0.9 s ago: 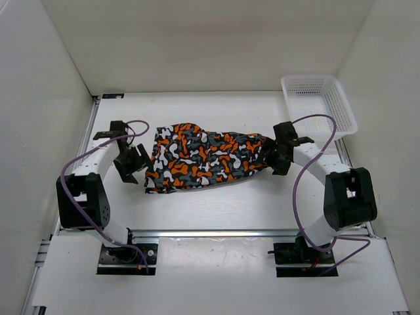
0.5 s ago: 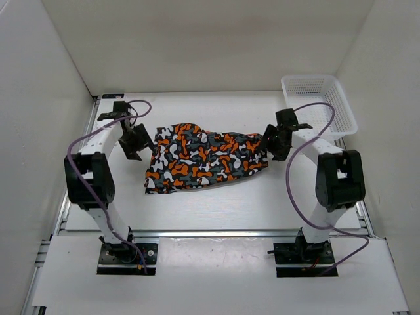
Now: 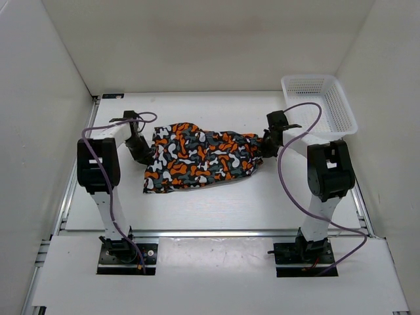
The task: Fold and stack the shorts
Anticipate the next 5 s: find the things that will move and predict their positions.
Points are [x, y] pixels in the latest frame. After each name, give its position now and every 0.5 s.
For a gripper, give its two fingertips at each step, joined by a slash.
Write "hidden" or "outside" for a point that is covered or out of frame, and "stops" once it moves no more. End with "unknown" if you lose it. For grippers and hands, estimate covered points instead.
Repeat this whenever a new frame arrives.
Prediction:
orange camouflage shorts: [198, 157] [221, 168] [221, 165] [211, 169] [205, 170] [205, 170] [205, 170] [205, 170] [205, 171] [201, 174] [198, 176]
robot's left gripper: [151, 165]/[152, 165] [169, 187]/[169, 187] [172, 174]/[172, 174] [175, 174]/[175, 174] [151, 162]/[157, 158] [186, 156]/[186, 156] [184, 163]/[184, 163] [196, 151]/[201, 150] [197, 165]/[197, 165] [187, 190]/[187, 190] [180, 182]/[181, 182]
robot's right gripper: [260, 156]/[260, 156] [285, 155]/[285, 155] [261, 132]/[261, 132] [197, 146]/[197, 146] [186, 156]/[207, 150] [225, 161]/[225, 161] [221, 175]/[221, 175] [230, 156]/[238, 157] [252, 164]/[262, 166] [256, 164]/[266, 166] [256, 164]/[279, 168]

